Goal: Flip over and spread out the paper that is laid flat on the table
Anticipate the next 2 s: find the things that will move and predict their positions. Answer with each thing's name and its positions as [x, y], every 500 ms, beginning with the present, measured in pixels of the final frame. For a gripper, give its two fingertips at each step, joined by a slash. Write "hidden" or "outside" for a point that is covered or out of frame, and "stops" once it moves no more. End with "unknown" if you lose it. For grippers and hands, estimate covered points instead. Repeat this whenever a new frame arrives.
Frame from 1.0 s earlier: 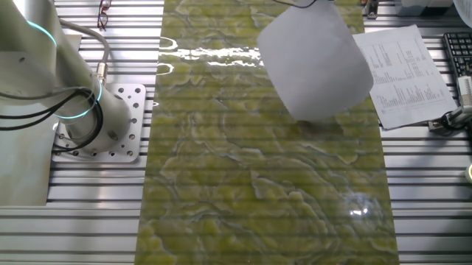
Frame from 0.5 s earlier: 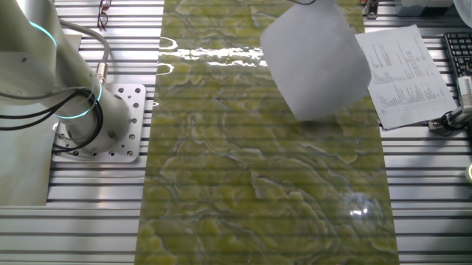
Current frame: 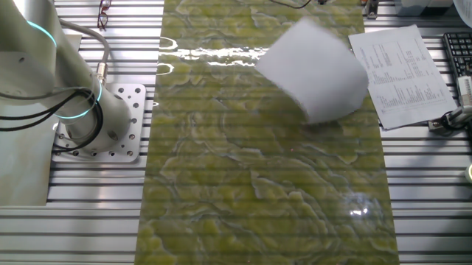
gripper: outside/[318, 1] outside/[317, 4] [312, 12]/[313, 16] [308, 40]/[308, 40] [308, 50]/[308, 50]

